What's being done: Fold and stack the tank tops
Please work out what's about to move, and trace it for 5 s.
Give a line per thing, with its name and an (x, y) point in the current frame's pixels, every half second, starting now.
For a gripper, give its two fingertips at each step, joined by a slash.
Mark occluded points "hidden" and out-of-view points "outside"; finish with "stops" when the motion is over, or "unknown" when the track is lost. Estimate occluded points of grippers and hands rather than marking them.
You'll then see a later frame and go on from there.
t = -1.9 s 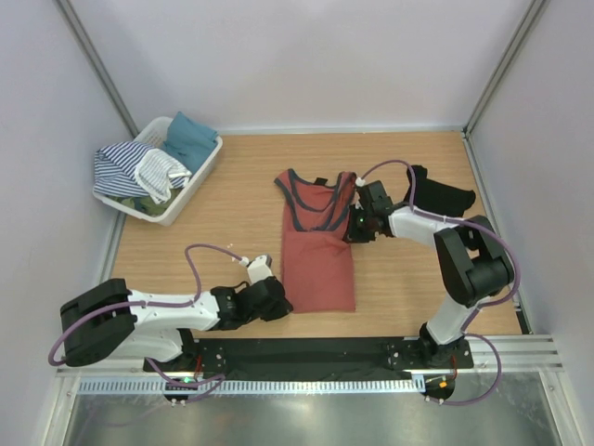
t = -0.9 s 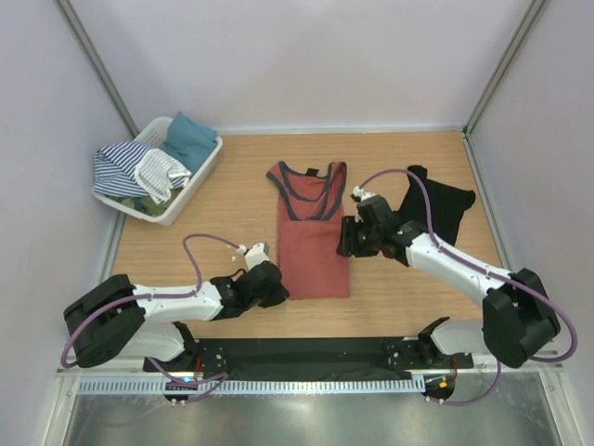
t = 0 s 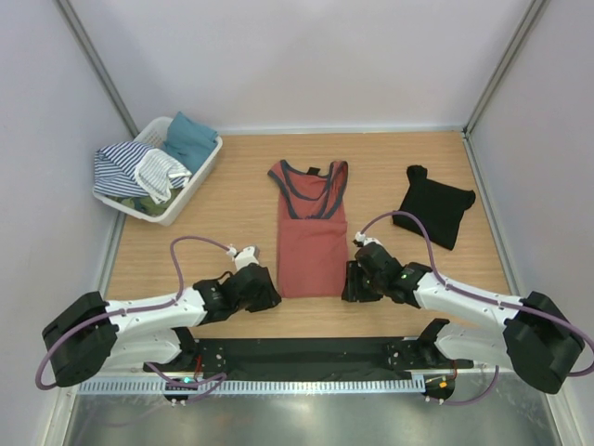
red tank top with dark trim: (312, 229) (312, 229) (312, 229) (307, 241) (307, 246) (305, 238) (306, 233) (307, 224) (307, 215) (307, 210) (306, 206)
robot's left gripper: (270, 300)/(279, 298) (272, 297)/(284, 295) (285, 292)/(288, 292) (284, 311)/(284, 311) (283, 303)/(284, 303) (278, 280)/(279, 280) (275, 242)/(275, 242) (272, 204)/(273, 204) (271, 183)/(276, 180) (255, 192)/(274, 182) (259, 216)/(281, 205)
robot's right gripper: (343, 297)/(353, 296) (345, 293)/(348, 293) (346, 293)/(346, 293) (343, 303)/(344, 302) (349, 289)/(350, 289) (348, 265)/(348, 265) (346, 226)/(346, 226) (336, 190)/(336, 190) (328, 170)/(331, 170) (329, 171)/(347, 173) (329, 188)/(349, 191)

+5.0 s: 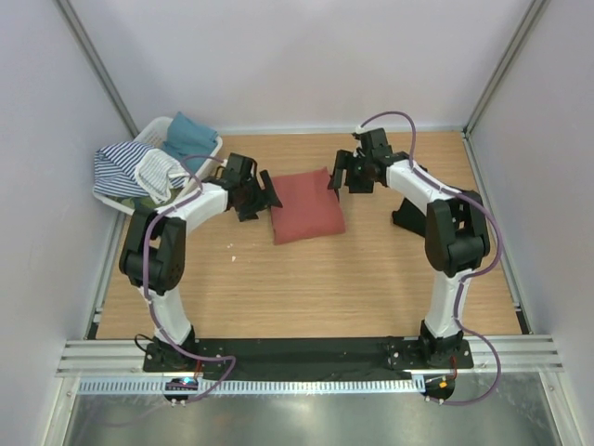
red tank top with dark trim: (306, 206) (309, 211) (312, 216) (320, 224) (337, 210) (387, 194) (415, 196) (430, 201) (431, 202) stops
robot's left gripper: (259, 216)/(281, 205) (274, 208)/(289, 198) (285, 203)/(286, 203) (297, 222)/(298, 222) (315, 204)/(315, 204) (375, 178)/(376, 178) (414, 180)/(415, 179) (419, 189)/(420, 189) (419, 188)/(419, 187) (399, 180)/(421, 173) (350, 135)/(378, 129)
robot's right gripper: (329, 187)/(349, 191) (322, 190)/(339, 195) (327, 198)/(327, 198) (341, 213)/(341, 213) (357, 201)/(357, 201) (407, 186)/(407, 186) (449, 189)/(449, 189) (454, 199)/(454, 199) (455, 200)/(455, 201) (454, 195)/(463, 207) (477, 175)/(493, 194)

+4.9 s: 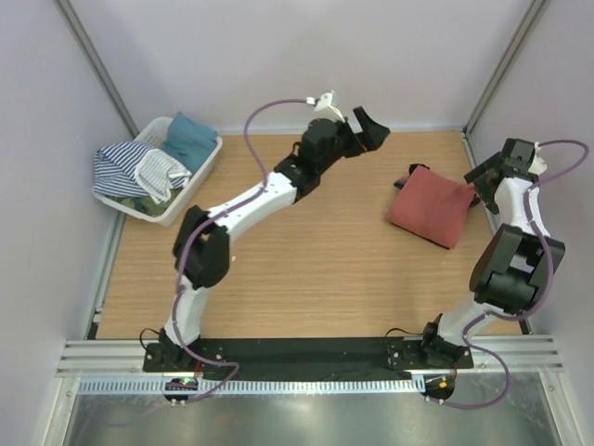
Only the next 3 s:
robot's left gripper: (363, 138)/(390, 131) (310, 169)/(337, 162) (293, 184)/(321, 179) (276, 184)/(305, 180) (237, 241)/(266, 237) (222, 254)/(250, 255) unknown
robot's right gripper: (470, 184)/(487, 204) (423, 181)/(425, 185) (400, 201)/(399, 204) (405, 171)/(408, 180) (347, 210)/(371, 212) (363, 245)/(389, 248) unknown

